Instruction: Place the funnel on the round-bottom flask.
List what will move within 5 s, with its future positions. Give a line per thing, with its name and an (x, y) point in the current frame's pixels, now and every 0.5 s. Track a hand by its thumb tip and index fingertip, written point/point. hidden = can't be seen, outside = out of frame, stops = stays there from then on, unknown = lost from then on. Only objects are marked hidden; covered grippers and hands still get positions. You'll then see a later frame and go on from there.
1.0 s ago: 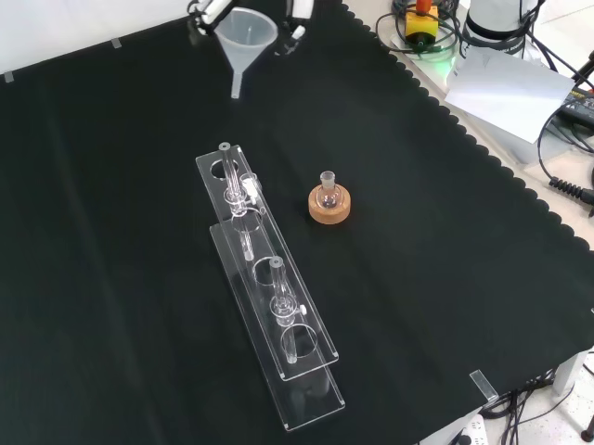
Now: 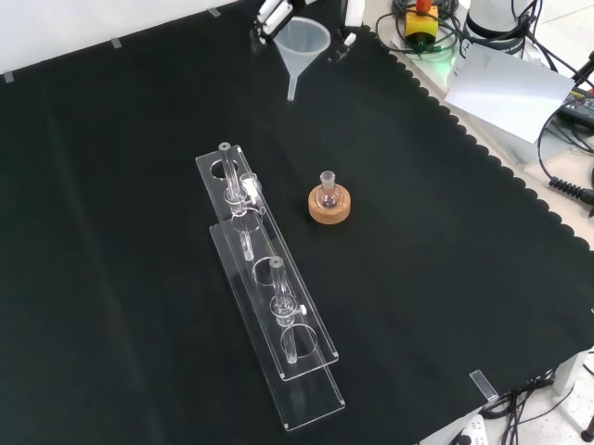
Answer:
translucent plastic funnel: (301, 52) (308, 90) (312, 102) (319, 110) (313, 109) (330, 128) (333, 131) (332, 131) (329, 131) stops
white five-fingered robot hand: (334, 58)/(258, 48) (344, 94)/(268, 94) (348, 104)/(275, 107) (355, 112)/(283, 116) (348, 113)/(277, 114) (365, 130)/(294, 137) (368, 133)/(297, 140) (367, 134)/(297, 141) (364, 133)/(294, 142) (361, 133)/(291, 144) (361, 135)/(291, 146)

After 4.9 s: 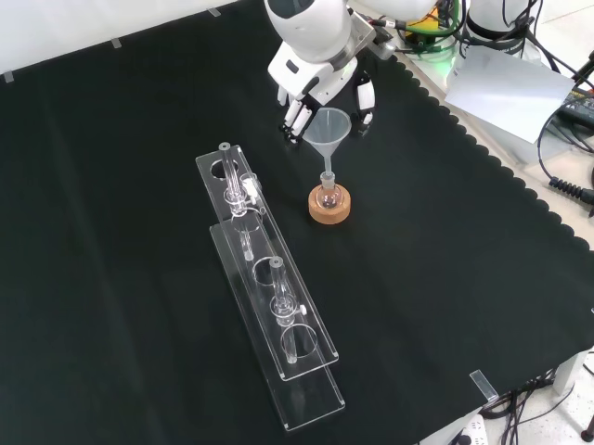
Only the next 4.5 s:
translucent plastic funnel: (327, 134) (328, 136) (327, 139) (325, 143) (326, 145) (326, 147) (326, 149) (320, 157) stops
white five-fingered robot hand: (361, 134)/(291, 146) (361, 137)/(291, 148) (360, 140)/(291, 152) (358, 143)/(290, 155) (358, 145)/(290, 158) (359, 145)/(289, 159) (361, 144)/(287, 159) (373, 141)/(288, 156) (373, 131)/(285, 139) (372, 123)/(282, 128)

